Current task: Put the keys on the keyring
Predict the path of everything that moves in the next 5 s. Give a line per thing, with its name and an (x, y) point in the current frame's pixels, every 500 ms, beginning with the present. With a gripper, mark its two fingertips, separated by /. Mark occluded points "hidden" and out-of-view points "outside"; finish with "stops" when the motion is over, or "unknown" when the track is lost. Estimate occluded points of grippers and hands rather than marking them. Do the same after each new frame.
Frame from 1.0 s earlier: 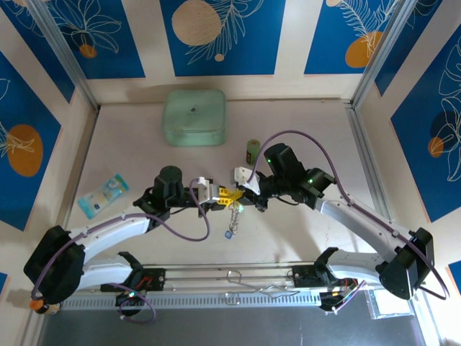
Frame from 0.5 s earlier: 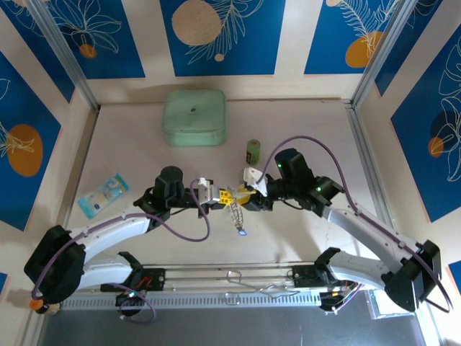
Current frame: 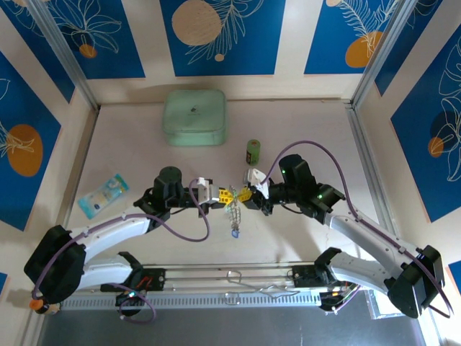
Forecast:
robot's right gripper: (239, 199)/(239, 196) (239, 201)/(239, 201) (236, 201)/(237, 193) (237, 200)/(237, 199) (235, 200)/(235, 200) (239, 202)/(240, 195) (238, 199)/(238, 199) (238, 207)/(239, 197) (236, 210)/(238, 200) (237, 204)/(237, 203) (239, 196)/(239, 195)

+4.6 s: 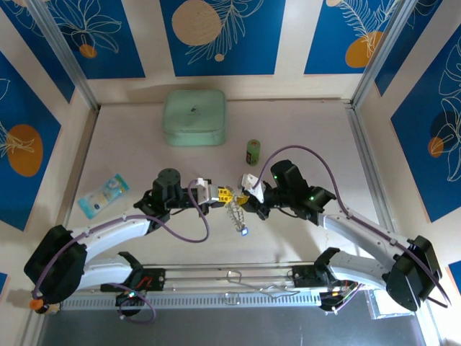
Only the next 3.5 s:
large metal keyring with tagged keys: (235, 210) (233, 207) (230, 205) (174, 197) (202, 211) (205, 211) (207, 211) (209, 211)
key with yellow tag: (236, 199) (235, 196) (233, 193) (187, 187) (232, 216) (235, 217) (237, 219) (240, 220)
robot's left gripper: (232, 197)/(232, 197) (232, 193)/(233, 202) (206, 160)/(219, 180) (146, 153)/(170, 157) (149, 159)/(173, 160) (146, 160)/(173, 162) (133, 160)/(161, 161) (133, 169)/(159, 169)
robot's right gripper: (238, 202)/(239, 202) (239, 196)/(239, 195) (232, 192)/(232, 191) (186, 186)/(186, 186) (228, 213)/(228, 211) (251, 215)/(251, 208) (298, 166)/(307, 165) (296, 168)/(304, 167)

